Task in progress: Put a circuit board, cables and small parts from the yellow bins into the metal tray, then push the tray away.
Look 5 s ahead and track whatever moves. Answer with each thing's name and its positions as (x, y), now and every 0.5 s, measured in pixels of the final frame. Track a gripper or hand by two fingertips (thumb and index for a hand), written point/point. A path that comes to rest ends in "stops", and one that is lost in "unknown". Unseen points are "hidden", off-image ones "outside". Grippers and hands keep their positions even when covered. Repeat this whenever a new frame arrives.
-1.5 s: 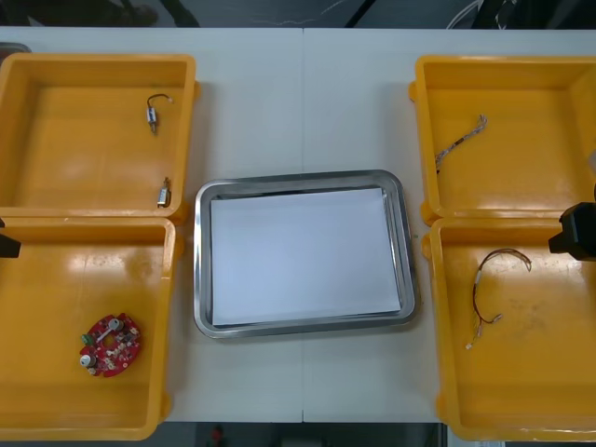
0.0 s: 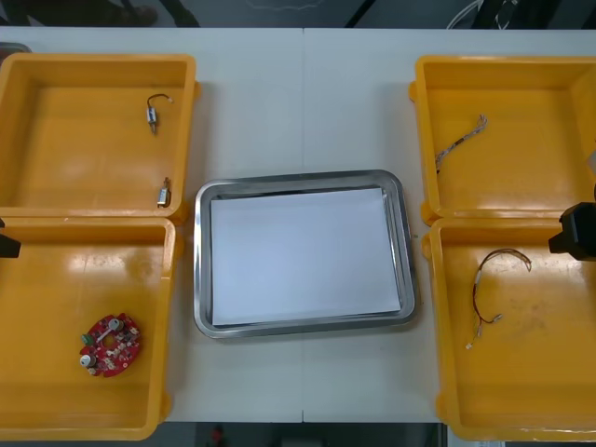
robot's left gripper: (15, 252)/outside (15, 252)/outside (15, 252)/outside (15, 252)/outside (18, 263)/outside (50, 272)/(16, 271) (87, 296)/(56, 293) (119, 314)/(90, 309) (125, 323)/(97, 318) (127, 324)/(100, 319) (122, 324)/(113, 322)
robot's right gripper: (551, 248)/(587, 250) (551, 248)/(587, 250) (551, 248)/(587, 250) (551, 248)/(587, 250) (551, 250)/(587, 252) (550, 251)/(586, 254) (529, 246)/(564, 253) (492, 266)/(524, 274) (470, 274)/(500, 280) (463, 283)/(492, 292) (465, 284)/(486, 290)

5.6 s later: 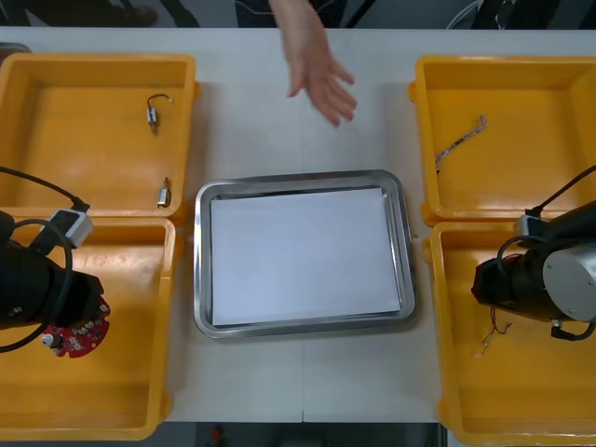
red round circuit board: (75, 325) (73, 314) (107, 290) (153, 283) (187, 284) (221, 285) (245, 287) (250, 288) stops
curved multicolored cable: (502, 300) (525, 282) (552, 259) (563, 248) (563, 243) (563, 238) (561, 236) (547, 235) (489, 235) (429, 238) (380, 242)
human hand: (290, 95)/(336, 126) (191, 118)/(223, 161) outside outside outside outside outside outside outside outside outside
robot's left gripper: (91, 302)/(82, 299) (87, 292)/(77, 288) (126, 262)/(116, 257) (187, 260)/(178, 254) (243, 259)/(234, 255) (256, 267)/(248, 262) (271, 273)/(250, 263) (276, 260)/(249, 248) (222, 193)/(190, 186) (141, 131)/(108, 134) (121, 93)/(92, 101)
robot's right gripper: (491, 296)/(491, 296) (527, 294)/(527, 294) (549, 250)/(550, 250) (562, 237)/(563, 238) (566, 227)/(567, 227) (564, 230)/(565, 230) (558, 232)/(559, 231) (554, 236)/(555, 236) (492, 240)/(493, 239) (440, 247)/(440, 246) (379, 241)/(379, 240)

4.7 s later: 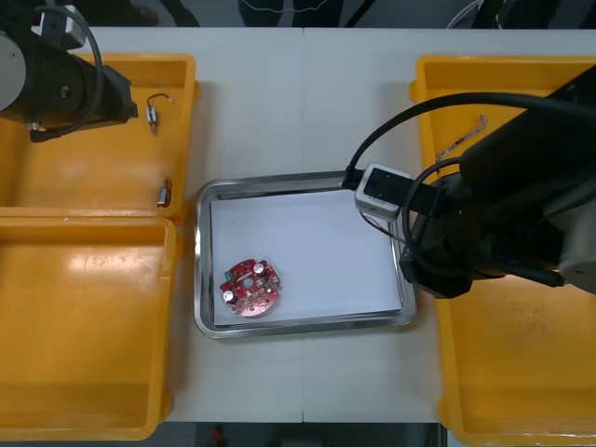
curved multicolored cable: (402, 240) (365, 244) (354, 254) (344, 264) (341, 269) stops
small silver solenoid with wire: (155, 112) (155, 112) (155, 112) (155, 112) (155, 112) (155, 112) (148, 110) (177, 148) hidden hidden hidden
human hand: outside outside outside (385, 81)/(381, 120) (308, 103)/(284, 139) outside outside outside outside outside outside
robot's left gripper: (134, 113)/(102, 118) (130, 86)/(102, 95) (161, 113)/(136, 120) (170, 120)/(146, 125) (169, 117)/(145, 121) (159, 122)/(152, 124) (136, 109)/(127, 111) (168, 152)/(158, 152) (218, 218)/(208, 217) (229, 225)/(220, 224) (245, 228)/(216, 226)
robot's right gripper: (411, 247)/(411, 246) (368, 238)/(368, 237) (342, 263)/(342, 262) (344, 280)/(344, 274) (363, 287)/(364, 257) (392, 257)/(396, 224) (423, 185)/(438, 152) (519, 135)/(552, 114) (565, 120)/outside (572, 119)/outside (520, 111)/(545, 133)

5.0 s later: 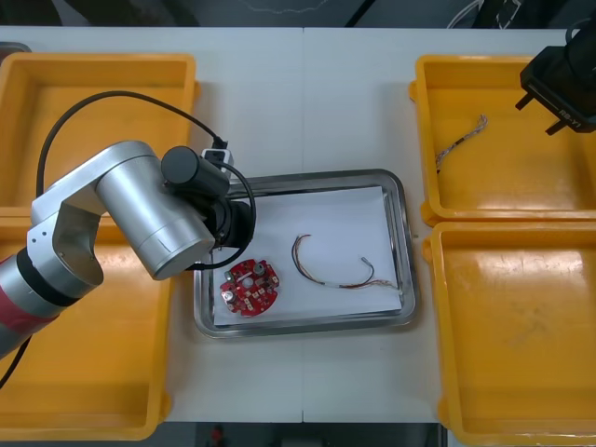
twisted gray cable: (460, 142) (460, 142) (460, 142) (460, 142) (460, 142) (460, 142) (459, 140) (470, 140) (491, 135) (508, 106) (491, 100)
small silver solenoid with wire: hidden hidden (164, 195) (164, 195) (164, 195) (164, 195) (164, 195) (163, 195) (158, 192) (143, 168) (149, 145)
robot's left gripper: (245, 228)/(216, 226) (229, 224)/(197, 225) (191, 172)/(158, 182) (156, 155)/(128, 171) (153, 160)/(127, 174) (161, 177)/(135, 190) (171, 187)/(145, 199) (171, 196)/(152, 204) (165, 194)/(159, 198) (143, 164)/(135, 167) (154, 136)/(145, 138)
robot's right gripper: (520, 111)/(545, 133) (498, 96)/(518, 119) (474, 103)/(491, 125) (456, 123)/(471, 145) (450, 132)/(463, 155) (445, 140)/(457, 163) (445, 149)/(446, 151) (451, 161)/(451, 161) (491, 142)/(491, 142) (509, 108)/(509, 108) (491, 100)/(491, 100)

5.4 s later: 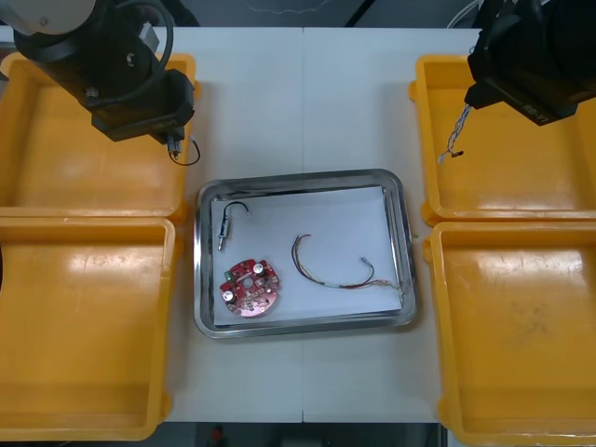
twisted gray cable: (465, 103) (420, 136) (376, 155) hidden hidden hidden hidden (344, 223) stops
small silver solenoid with wire: (176, 144) (175, 143) (175, 142) (174, 142) (174, 142) (173, 142) (176, 144) (181, 146) (214, 171) (248, 208) (259, 226)
robot's left gripper: (180, 139)/(171, 141) (178, 138)/(170, 140) (177, 137)/(168, 139) (177, 137)/(168, 139) (176, 137)/(167, 140) (176, 138)/(167, 140) (176, 138)/(167, 140) (179, 136)/(170, 138) (216, 168)/(208, 169) (259, 199)/(251, 200) (264, 229)/(256, 229)
robot's right gripper: (468, 104)/(469, 104) (421, 145)/(422, 145) (391, 168)/(391, 168) (350, 181)/(350, 181) (342, 216)/(342, 216) (347, 223)/(347, 223) (355, 238)/(354, 210) (373, 241)/(375, 211) (371, 198)/(387, 166) (454, 168)/(486, 149) (554, 182)/(592, 184)

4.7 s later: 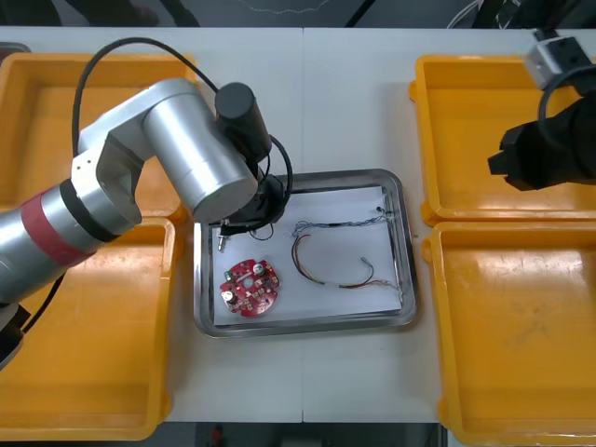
robot's left gripper: (260, 215)/(252, 216) (266, 231)/(258, 232) (278, 224)/(249, 225) (264, 200)/(234, 204) (220, 174)/(187, 183) (161, 158)/(126, 161) (94, 193)/(59, 195) (57, 228)/(21, 227) (38, 248)/(0, 249) (36, 252)/outside (35, 251)/outside
robot's right gripper: (494, 168)/(530, 160) (591, 195)/outside outside outside outside (594, 271)/outside (533, 279)/(568, 265) (483, 283)/(512, 261) (474, 283)/(494, 252) (457, 294)/(471, 258) (381, 281)/(392, 247)

